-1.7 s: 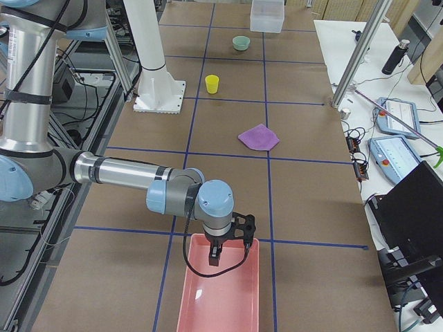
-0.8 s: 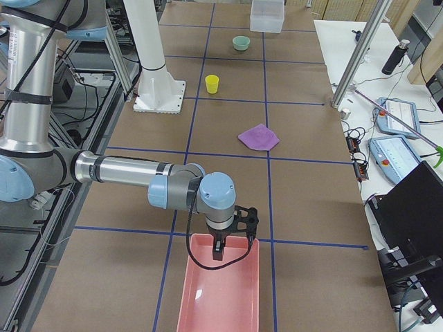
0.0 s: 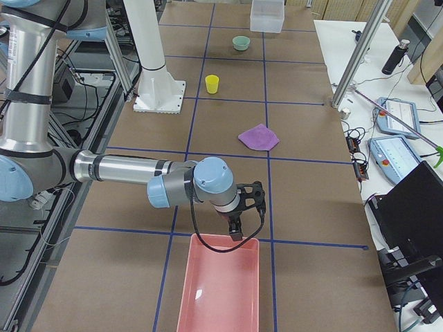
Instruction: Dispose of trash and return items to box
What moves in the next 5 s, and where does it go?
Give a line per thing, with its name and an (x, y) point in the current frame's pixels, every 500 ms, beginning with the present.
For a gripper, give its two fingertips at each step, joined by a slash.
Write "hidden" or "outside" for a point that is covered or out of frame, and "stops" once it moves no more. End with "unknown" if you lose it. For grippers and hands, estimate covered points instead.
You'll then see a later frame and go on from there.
mint green bowl: (241, 43) (241, 43) (241, 43) (241, 43) (245, 35) (250, 26) (258, 14) (265, 5) (265, 11) (266, 16) (265, 18)
left gripper: (237, 241)/(236, 234) (240, 217)/(239, 211) (243, 194)/(242, 189) (242, 190)/(242, 184) stops
right gripper: outside outside (245, 26)/(245, 23) (242, 41)/(242, 38) (246, 33)/(246, 31) (250, 24)/(250, 22) (258, 12)/(258, 10) (266, 4)/(266, 2) (267, 8)/(267, 6) (267, 13)/(267, 11) outside

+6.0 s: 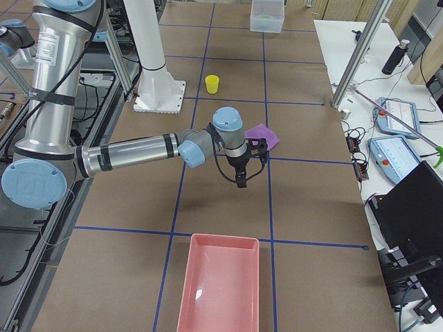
yellow cup: (212, 84) (212, 84) (212, 84) (212, 84) (212, 83) (219, 74) (225, 65) (241, 42) (259, 18) (268, 3) (265, 5)
left gripper: (242, 187)/(242, 182) (242, 187)/(242, 182) (242, 188)/(241, 182) (242, 189)/(241, 183) (242, 189)/(241, 183) (243, 186)/(242, 181) (244, 184)/(244, 179) (248, 168)/(247, 164) (252, 151)/(250, 147) (254, 138)/(252, 134) (252, 132)/(249, 130)
right gripper: outside outside (225, 54)/(226, 51) (211, 76)/(211, 73) (209, 79)/(209, 76) (217, 70)/(217, 67) (224, 60)/(224, 58) outside outside outside outside

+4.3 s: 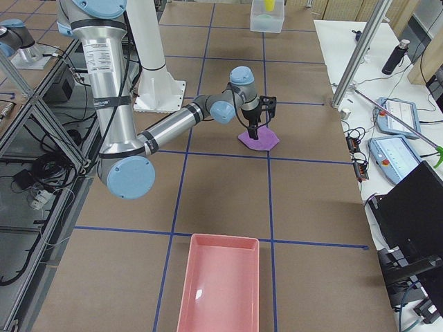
yellow cup: (269, 3) (266, 4) (263, 6) stops
left gripper: (255, 140)/(253, 136) (253, 134)/(250, 132) (251, 129)/(247, 127) (250, 127)/(245, 125) (249, 127)/(245, 125) (248, 128)/(244, 126) (250, 133)/(246, 130) (253, 136)/(249, 133) (259, 134)/(254, 132) (261, 130)/(255, 127) (265, 128)/(262, 126)

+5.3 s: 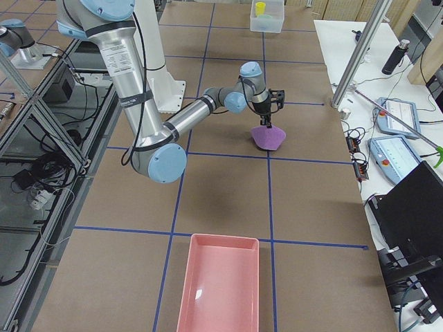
purple cloth: (269, 137) (262, 166) (255, 195) (248, 218) (243, 236) (237, 254) (234, 264) stops
left gripper: (269, 128)/(267, 127) (265, 156)/(264, 155) (261, 184)/(261, 182) (257, 209)/(256, 207) (251, 231)/(251, 228) (246, 252)/(246, 250) (242, 259)/(242, 256) (240, 247)/(239, 242) (234, 244)/(234, 239) (224, 249)/(224, 245) (222, 248)/(222, 243)

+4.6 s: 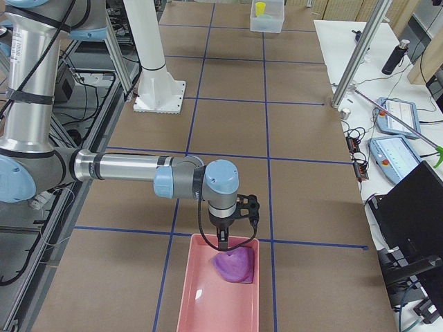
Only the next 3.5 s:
left gripper: (223, 250)/(223, 246) (222, 247)/(222, 242) (223, 245)/(223, 240) (224, 243)/(223, 239) stops

